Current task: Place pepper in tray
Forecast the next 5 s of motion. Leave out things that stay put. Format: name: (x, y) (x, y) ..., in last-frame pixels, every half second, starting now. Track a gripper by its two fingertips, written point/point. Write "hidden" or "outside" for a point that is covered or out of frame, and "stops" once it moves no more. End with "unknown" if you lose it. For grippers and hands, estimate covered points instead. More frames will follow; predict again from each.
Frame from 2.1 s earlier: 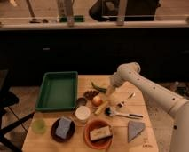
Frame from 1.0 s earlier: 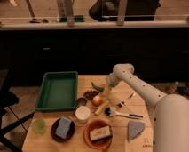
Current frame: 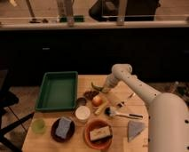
green chili pepper: (99, 88) (99, 89) (101, 89) (104, 88) (107, 87) (108, 85) (108, 83) (104, 82) (100, 82) (94, 82) (90, 82)
robot's right gripper: (102, 92)/(103, 87) (103, 90)/(103, 89) (105, 90)/(105, 89) (108, 89)/(108, 88) (111, 88)/(111, 87) (112, 87)/(112, 86) (112, 85)/(112, 84) (110, 83)/(110, 82) (105, 82)/(105, 81) (99, 82)/(99, 81) (94, 82)/(94, 81)

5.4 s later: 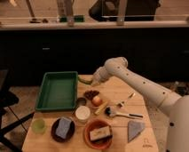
green chili pepper: (86, 82) (81, 82) (75, 82) (71, 82) (69, 82) (66, 83) (64, 85) (64, 86) (63, 87) (62, 88) (62, 90)
robot's right gripper: (91, 82)/(91, 81) (87, 82)/(87, 81) (83, 82)/(83, 81) (78, 82)/(78, 81) (75, 83)/(75, 82) (72, 83)/(72, 82) (70, 85)/(70, 84) (70, 86)/(69, 85) (69, 87)/(69, 86) (68, 88)/(67, 86) (67, 89)/(67, 87)

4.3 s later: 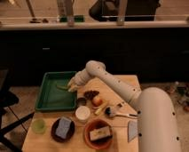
green chili pepper: (63, 88) (62, 89) (62, 90) (61, 91) (61, 91) (61, 91) (60, 92) stops
robot's right gripper: (68, 88)/(68, 87) (68, 89)/(67, 87) (67, 91)/(67, 87) (67, 92)/(66, 87) (66, 92)/(66, 88) (66, 93)/(66, 88) (66, 94)/(65, 87) (66, 95)/(65, 87) (66, 95)/(65, 87) (66, 96)/(65, 87) (65, 97)/(64, 87)

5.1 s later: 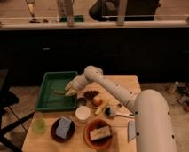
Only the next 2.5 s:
green chili pepper: (60, 93) (61, 96) (62, 96) (63, 95) (66, 93) (65, 93)
robot's right gripper: (65, 97)/(64, 87) (66, 98)/(64, 87) (66, 99)/(65, 85) (67, 100)/(65, 84) stops

